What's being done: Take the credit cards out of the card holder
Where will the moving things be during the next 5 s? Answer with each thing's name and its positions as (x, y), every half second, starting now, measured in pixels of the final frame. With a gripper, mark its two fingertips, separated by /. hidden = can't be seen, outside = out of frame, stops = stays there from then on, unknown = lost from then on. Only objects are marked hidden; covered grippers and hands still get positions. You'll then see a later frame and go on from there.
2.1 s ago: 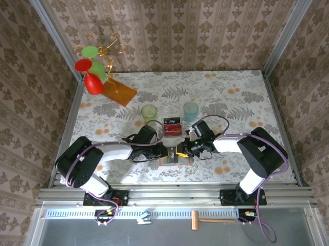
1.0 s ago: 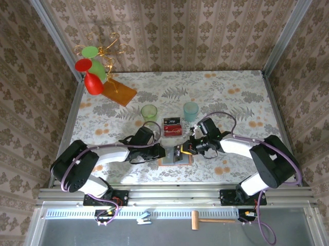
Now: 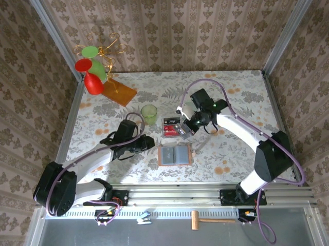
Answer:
black VIP credit card: (182, 131) (177, 119) (173, 115) (173, 119) (173, 121) stops
robot's left gripper: (152, 145)/(155, 144) (146, 144)/(149, 142) (145, 143)/(147, 142) (142, 145)/(145, 143) (142, 145)/(144, 144) (142, 146)/(145, 144) (146, 145)/(148, 143) (151, 145)/(153, 144) (152, 148)/(154, 147) (151, 150)/(153, 149) (154, 153)/(156, 152)
robot's right gripper: (183, 129)/(183, 129) (179, 117)/(179, 117) (174, 112)/(174, 112) (173, 117)/(173, 117) (173, 121)/(173, 121) (172, 118)/(172, 115) (169, 122)/(170, 119) (165, 137)/(167, 136) (168, 140)/(172, 139) (173, 143)/(177, 142) (175, 151)/(178, 151)

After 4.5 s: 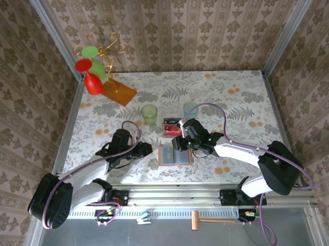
robot's left gripper: (151, 150)/(153, 149) (154, 153)/(156, 152) (156, 152)/(158, 151) (161, 152)/(162, 151) (160, 154)/(161, 154) (160, 156)/(160, 156) (160, 156)/(160, 156) (160, 156)/(160, 156) (162, 148)/(163, 147) (165, 151)/(168, 149) (169, 149)/(171, 148)
robot's right gripper: (173, 143)/(177, 142) (175, 151)/(178, 151) (170, 152)/(174, 152) (167, 153)/(171, 154) (166, 153)/(170, 154) (166, 155)/(170, 155) (168, 154)/(172, 155) (171, 153)/(175, 154) stops

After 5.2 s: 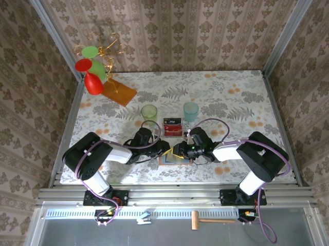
robot's left gripper: (170, 149)/(171, 148) (170, 151)/(172, 150) (177, 148)/(180, 146) (182, 150)/(187, 148) (182, 150)/(187, 148) (176, 151)/(181, 149) (167, 157)/(171, 155) (166, 158)/(169, 156) (164, 157)/(167, 156) stops
robot's right gripper: (172, 152)/(175, 154) (174, 150)/(178, 152) (183, 146)/(187, 147) (191, 146)/(195, 148) (191, 147)/(196, 149) (187, 148)/(192, 150) (176, 149)/(180, 150) (172, 151)/(175, 152) (170, 153)/(174, 154) stops

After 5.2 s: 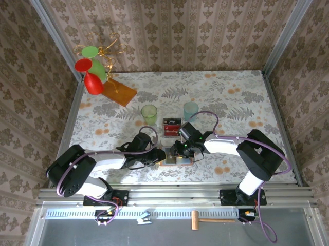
robot's left gripper: (163, 159)/(166, 157) (163, 159)/(166, 157) (163, 159)/(166, 158) (166, 154)/(168, 153) (166, 156)/(167, 156) (165, 157)/(166, 156) (165, 157)/(166, 156) (166, 154)/(167, 154) (169, 154)/(170, 154) stops
robot's right gripper: (172, 154)/(175, 155) (173, 154)/(177, 155) (175, 154)/(179, 155) (174, 153)/(178, 153) (173, 153)/(177, 154) (174, 154)/(178, 155) (175, 153)/(179, 154) (175, 149)/(179, 150) (177, 150)/(181, 151) stops

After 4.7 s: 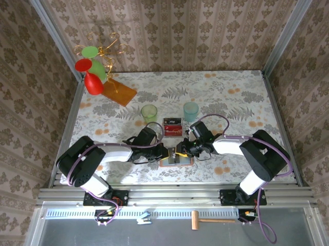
black VIP credit card: (174, 156) (177, 153) (180, 151) (179, 141) (177, 125) (175, 119) (174, 117) (173, 121) stops
robot's left gripper: (168, 156)/(169, 155) (168, 156)/(169, 155) (167, 157)/(168, 156) (164, 157)/(165, 157) (160, 154)/(162, 153) (155, 152)/(157, 150) (150, 154)/(152, 152) (148, 153)/(150, 152) (148, 154)/(150, 152) (148, 153)/(150, 152) (152, 153)/(154, 152)
robot's right gripper: (176, 152)/(179, 153) (177, 152)/(178, 153) (183, 149)/(184, 149) (182, 135)/(182, 135) (176, 121)/(176, 121) (175, 118)/(175, 118) (173, 114)/(173, 114) (173, 118)/(173, 118) (172, 121)/(172, 118) (174, 117)/(175, 113) (171, 128)/(173, 125)

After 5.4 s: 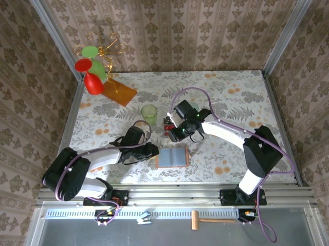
robot's left gripper: (157, 154)/(159, 153) (159, 152)/(161, 151) (160, 153)/(161, 153) (160, 154)/(161, 153) (156, 158)/(157, 158) (158, 158)/(158, 158) (151, 154)/(154, 152) (120, 139)/(131, 135) (97, 136)/(115, 131) (89, 130)/(107, 125) (93, 122)/(110, 119)
robot's right gripper: (171, 137)/(174, 135) (167, 143)/(171, 142) (164, 145)/(168, 145) (163, 150)/(165, 150) (161, 157)/(164, 156) (165, 157)/(169, 157) (167, 149)/(171, 149) (203, 125)/(219, 125) (228, 128)/(246, 132) (229, 113)/(247, 117) (221, 114)/(238, 115)

